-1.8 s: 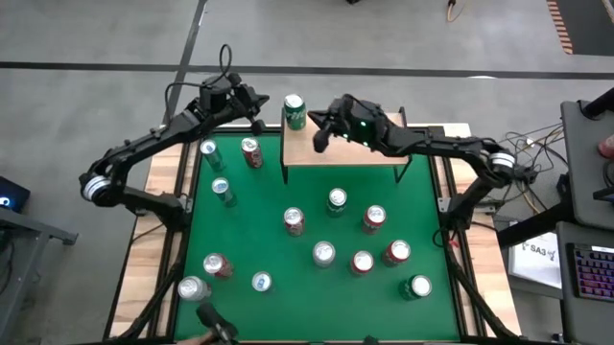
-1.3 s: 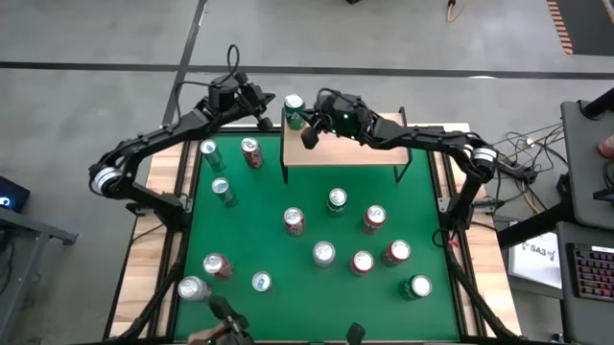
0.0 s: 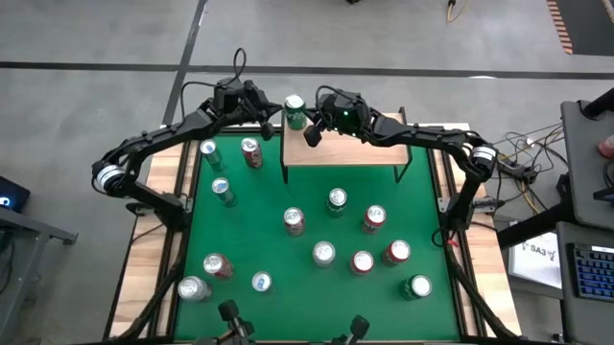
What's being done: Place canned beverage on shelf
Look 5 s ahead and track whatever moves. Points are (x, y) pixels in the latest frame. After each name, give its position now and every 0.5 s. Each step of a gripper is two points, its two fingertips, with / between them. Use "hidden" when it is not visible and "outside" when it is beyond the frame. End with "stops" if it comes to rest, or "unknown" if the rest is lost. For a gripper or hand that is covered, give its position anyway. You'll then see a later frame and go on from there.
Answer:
robot's left gripper: (281, 107)/(281, 107) (273, 112)/(273, 112) (267, 118)/(267, 118) (267, 120)/(267, 120) (275, 140)/(275, 140) (271, 185)/(271, 185) (266, 205)/(266, 205) (271, 202)/(271, 202) (276, 201)/(276, 201) (282, 205)/(282, 205) (283, 204)/(283, 204)
robot's right gripper: (304, 110)/(304, 110) (301, 119)/(302, 119) (297, 121)/(297, 121) (298, 119)/(298, 119) (299, 141)/(299, 140) (302, 192)/(302, 191) (316, 238)/(316, 238) (333, 249)/(333, 249) (331, 254)/(331, 254) (326, 252)/(326, 252) (332, 246)/(332, 245)

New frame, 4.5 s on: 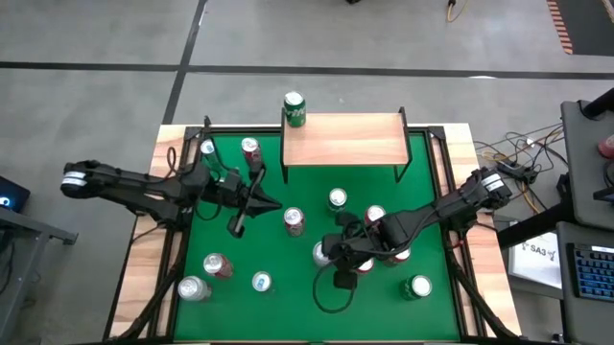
white and pink can: (323, 255) (323, 255) (323, 255) (323, 255) (323, 255) (323, 255) (323, 255) (318, 244) (312, 230) (319, 193) (344, 137)
robot's left gripper: (282, 205)/(282, 205) (283, 204)/(283, 204) (283, 204)/(283, 204) (282, 204)/(282, 204) (255, 194)/(255, 194) (236, 187)/(236, 187) (244, 189)/(244, 189) (247, 190)/(247, 190) (252, 191)/(252, 191) (252, 192)/(252, 192) (257, 189)/(257, 189)
robot's right gripper: (326, 252)/(326, 252) (332, 246)/(332, 245) (330, 254)/(330, 249) (326, 266)/(328, 240) (327, 264)/(331, 238) (325, 262)/(330, 237) (321, 263)/(325, 238) (318, 259)/(321, 241) (309, 253)/(312, 233) (313, 187)/(323, 169) (339, 142)/(350, 127)

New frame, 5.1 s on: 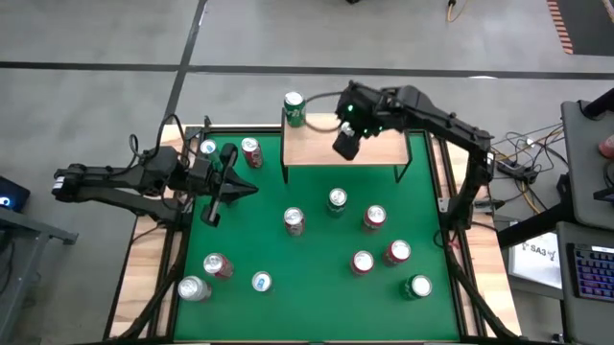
white and pink can: (348, 130) (358, 121) (368, 121) stops
robot's left gripper: (258, 189)/(258, 189) (258, 188)/(258, 188) (258, 184)/(258, 184) (258, 184)/(258, 184) (258, 184)/(258, 184) (258, 184)/(258, 184) (258, 184)/(258, 184) (265, 187)/(265, 187) (273, 193)/(273, 193) (280, 195)/(280, 195) (287, 195)/(287, 195)
robot's right gripper: (342, 137)/(352, 122) (352, 119)/(362, 106) (363, 119)/(373, 107) (364, 122)/(374, 111) (363, 122)/(374, 110) (362, 125)/(374, 111) (363, 111)/(377, 97) (360, 115)/(370, 101) (374, 128)/(376, 125) (369, 122)/(369, 122) (364, 116)/(364, 116)

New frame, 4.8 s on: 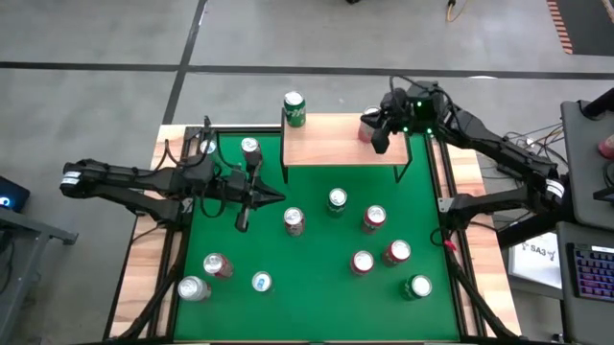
robot's right gripper: (360, 118)/(361, 117) (370, 121)/(370, 121) (380, 120)/(380, 120) (378, 121)/(378, 121) (378, 121)/(378, 121) (377, 114)/(378, 114) (368, 114)/(369, 114) (371, 115)/(371, 115) (361, 143)/(361, 143) (365, 182)/(365, 181) (364, 196)/(364, 195)

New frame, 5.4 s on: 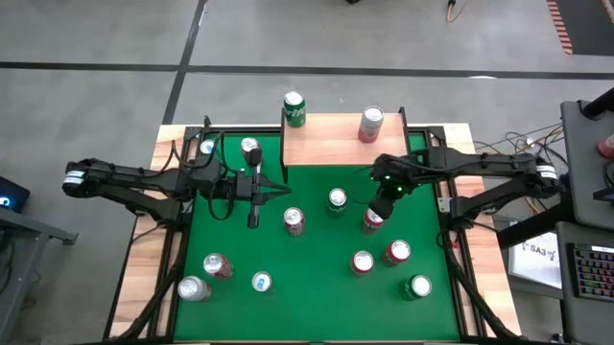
red soda can: (373, 219) (373, 219) (373, 219) (373, 219) (373, 219) (373, 219) (370, 214) (357, 187) (344, 161) (353, 145) (373, 147)
robot's right gripper: (376, 197)/(376, 197) (378, 205)/(379, 204) (378, 214)/(382, 211) (372, 216)/(389, 208) (366, 216)/(384, 207) (364, 222)/(381, 211) (368, 221)/(383, 211) (361, 203)/(374, 190) (344, 166)/(352, 150) (355, 146)/(363, 131) (376, 154)/(385, 140)

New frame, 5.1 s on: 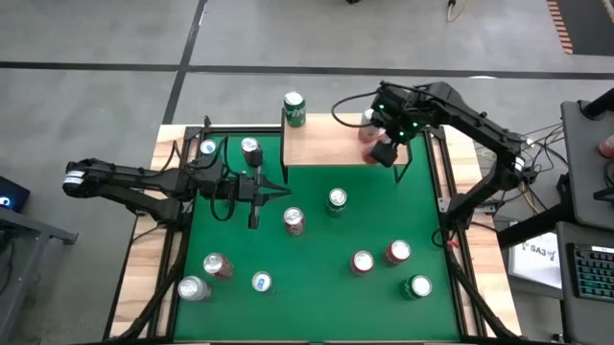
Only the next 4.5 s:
red soda can: (377, 149) (387, 144) (386, 142) stops
robot's left gripper: (291, 191)/(291, 191) (291, 191)/(291, 191) (292, 190)/(292, 190) (292, 189)/(292, 189) (292, 189)/(292, 189) (292, 189)/(292, 189) (292, 189)/(292, 189) (292, 189)/(292, 189) (291, 184)/(291, 184) (289, 176)/(289, 176)
robot's right gripper: (379, 152)/(389, 138) (388, 147)/(399, 133) (386, 147)/(397, 132) (385, 146)/(397, 131) (386, 146)/(398, 130) (386, 129)/(400, 113) (386, 136)/(392, 127) (381, 146)/(382, 146) (379, 155)/(379, 155) (390, 150)/(390, 150)

